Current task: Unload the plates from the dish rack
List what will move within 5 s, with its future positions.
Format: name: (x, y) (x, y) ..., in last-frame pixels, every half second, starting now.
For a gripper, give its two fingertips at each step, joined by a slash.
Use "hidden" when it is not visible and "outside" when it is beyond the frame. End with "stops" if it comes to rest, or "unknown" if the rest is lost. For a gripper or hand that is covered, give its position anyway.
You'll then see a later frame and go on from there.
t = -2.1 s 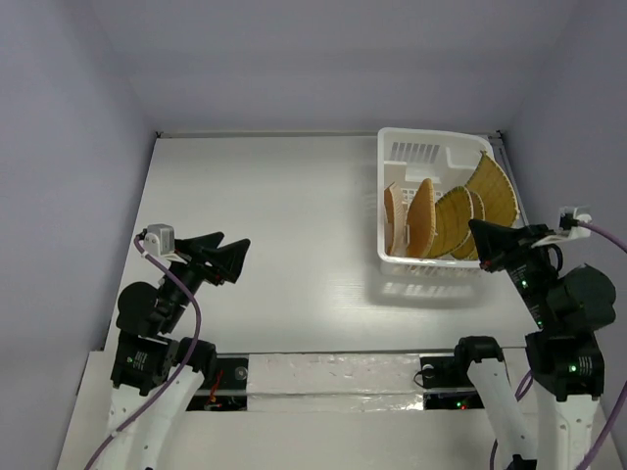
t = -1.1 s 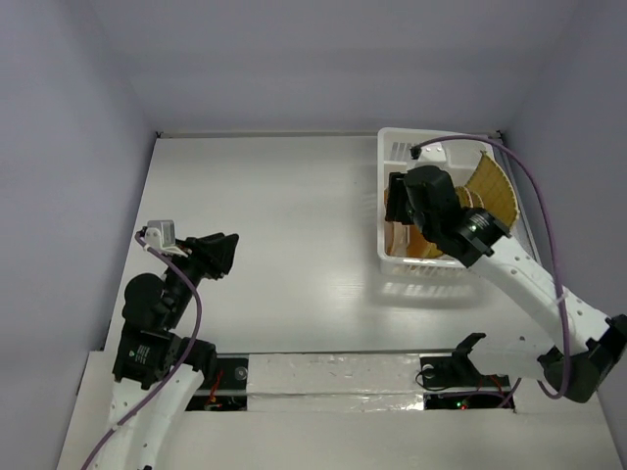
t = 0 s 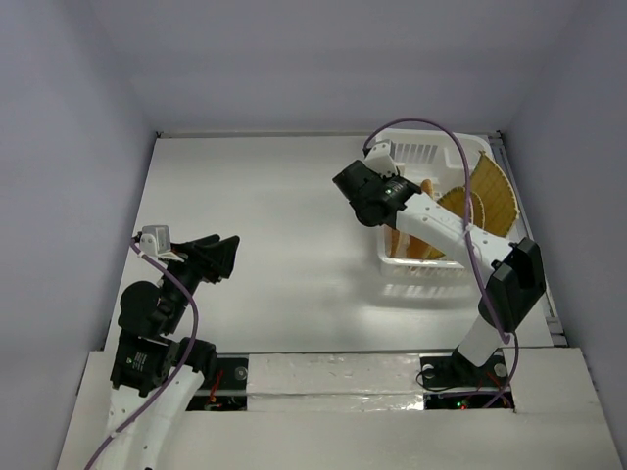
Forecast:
orange fan-shaped woven plate: (394, 218) (396, 202) (367, 185) (273, 220) (271, 229) (277, 233) stops
orange rounded-square woven plate: (421, 219) (421, 219) (421, 219) (421, 219) (421, 219) (421, 219) (421, 219) (421, 219) (421, 219) (426, 213) (437, 167)
right gripper: (388, 208)/(396, 208) (389, 193)/(395, 193) (374, 178)/(378, 178) (294, 206)/(297, 212) (294, 218)/(297, 224) (299, 229)/(307, 234) (317, 214)/(336, 219) (397, 220)/(415, 226) (415, 223)/(432, 225) (424, 210)/(433, 211) (443, 192)/(448, 196)

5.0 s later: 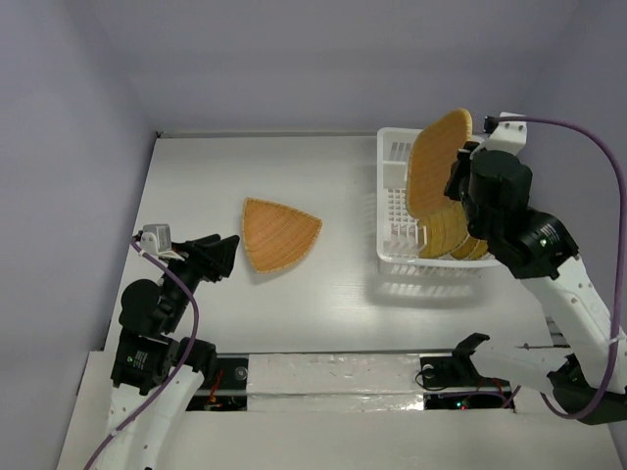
orange rounded-square woven plate: (438, 164) (342, 189) (265, 212) (270, 224) (275, 234) (278, 238) stops
green-rimmed scoop-shaped bamboo plate: (448, 222) (448, 222) (448, 222) (448, 222) (448, 222) (448, 222) (448, 222) (448, 222) (448, 222) (448, 221) (457, 211)
right gripper: (445, 191)/(450, 195) (355, 197)/(359, 201) (284, 204)/(287, 209) (286, 215)/(290, 220) (289, 225)/(296, 230) (289, 226)/(314, 234) (307, 215)/(326, 221) (366, 201)/(380, 205) (449, 217)/(464, 220) (454, 212)/(467, 213) (463, 202)/(470, 203)

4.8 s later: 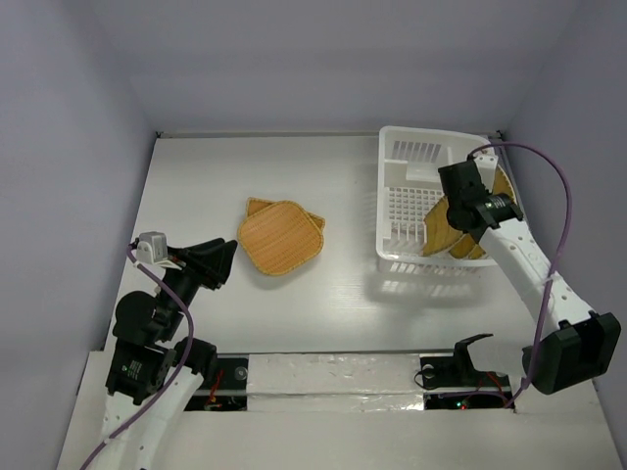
green-rimmed scoop-shaped bamboo plate: (449, 220) (442, 203) (328, 204) (277, 212) (276, 225) (278, 233) stops
right gripper: (458, 210)/(464, 211) (450, 195)/(455, 196) (352, 199)/(357, 203) (306, 209)/(310, 214) (304, 223)/(307, 228) (302, 231)/(315, 238) (304, 222)/(325, 230) (368, 210)/(386, 216) (444, 218)/(464, 221) (456, 213)/(475, 216) (470, 210)/(486, 216)

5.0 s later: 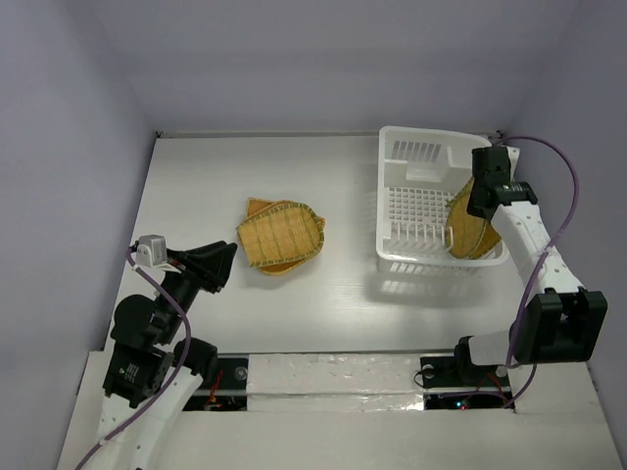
green-rimmed round bamboo plate: (466, 224) (470, 218) (470, 181) (349, 194) (278, 207) (281, 219) (283, 231) stops
right gripper: (470, 211)/(486, 216) (477, 207)/(483, 209) (485, 185)/(490, 189) (370, 192)/(375, 196) (301, 201)/(308, 206) (298, 212)/(314, 220) (296, 224)/(320, 234) (345, 201)/(365, 208) (447, 182)/(469, 192) (489, 185)/(511, 194) (499, 190)/(512, 196)

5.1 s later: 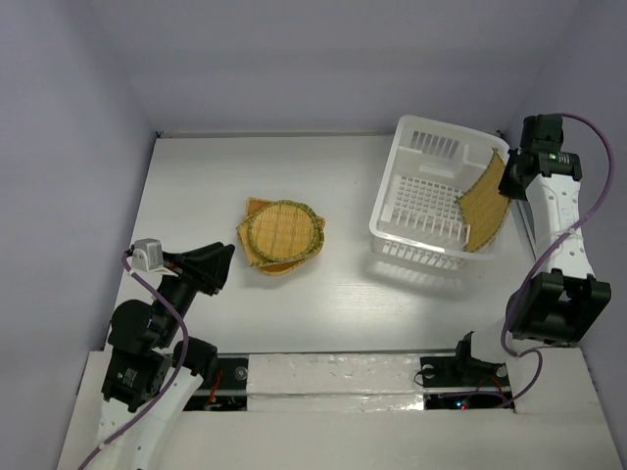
large square bamboo plate: (486, 202) (482, 199) (502, 174) (480, 138) (319, 158) (279, 190) (274, 213) (275, 221) (278, 226) (282, 228) (283, 228)
right gripper: (500, 191)/(511, 197) (498, 189)/(504, 193) (515, 171)/(520, 175) (503, 135)/(506, 143) (356, 151)/(358, 156) (313, 183)/(317, 187) (309, 205)/(312, 210) (308, 213)/(312, 218) (309, 212)/(319, 222) (310, 210)/(327, 225) (310, 208)/(326, 221)

